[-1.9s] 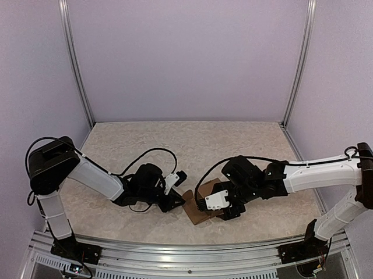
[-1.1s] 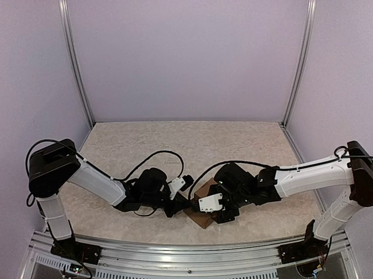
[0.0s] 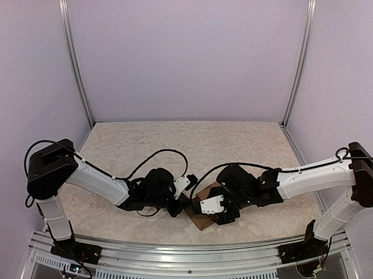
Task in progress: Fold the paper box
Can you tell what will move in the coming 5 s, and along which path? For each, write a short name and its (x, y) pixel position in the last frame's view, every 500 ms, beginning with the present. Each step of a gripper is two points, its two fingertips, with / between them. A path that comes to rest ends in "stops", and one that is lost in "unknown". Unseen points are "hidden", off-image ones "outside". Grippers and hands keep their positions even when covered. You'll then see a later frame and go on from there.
robot's right gripper: (212, 220)/(208, 199) (213, 222)/(208, 201) (214, 222)/(209, 201) (216, 226)/(209, 200) (215, 224)/(210, 200) (217, 223)/(211, 199) (219, 225)/(211, 200) (219, 224)/(211, 200) (216, 220)/(211, 198) stops

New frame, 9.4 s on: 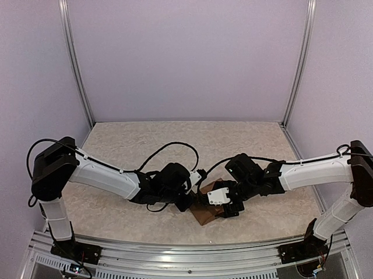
robot's left gripper: (195, 196)/(195, 196) (197, 195)/(197, 195) (198, 193)/(198, 193) (200, 190)/(201, 191) (200, 188)/(202, 190) (197, 179)/(202, 181) (179, 198)/(184, 201) (189, 195)/(191, 197) (180, 201)/(183, 205) (184, 197)/(187, 200) (189, 196)/(190, 198)

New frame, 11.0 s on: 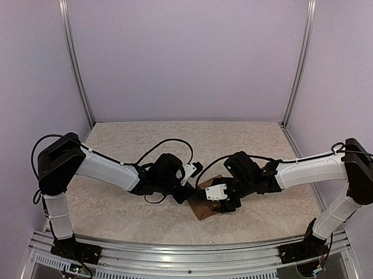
robot's left gripper: (195, 192)/(195, 192) (196, 191)/(196, 191) (196, 191)/(196, 192) (197, 190)/(198, 191) (198, 190)/(198, 190) (197, 189)/(198, 190) (197, 189)/(200, 191) (183, 192)/(188, 195) (183, 197)/(187, 200) (188, 194)/(189, 195) (189, 195)/(189, 195)

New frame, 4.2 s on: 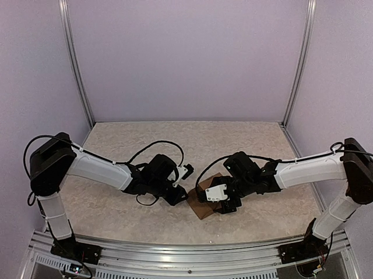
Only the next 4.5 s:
robot's left gripper: (184, 194)/(187, 197) (188, 195)/(189, 195) (189, 195)/(189, 195) (188, 196)/(188, 196) (188, 196)/(188, 196) (189, 194)/(189, 194) (191, 191)/(191, 191) stops

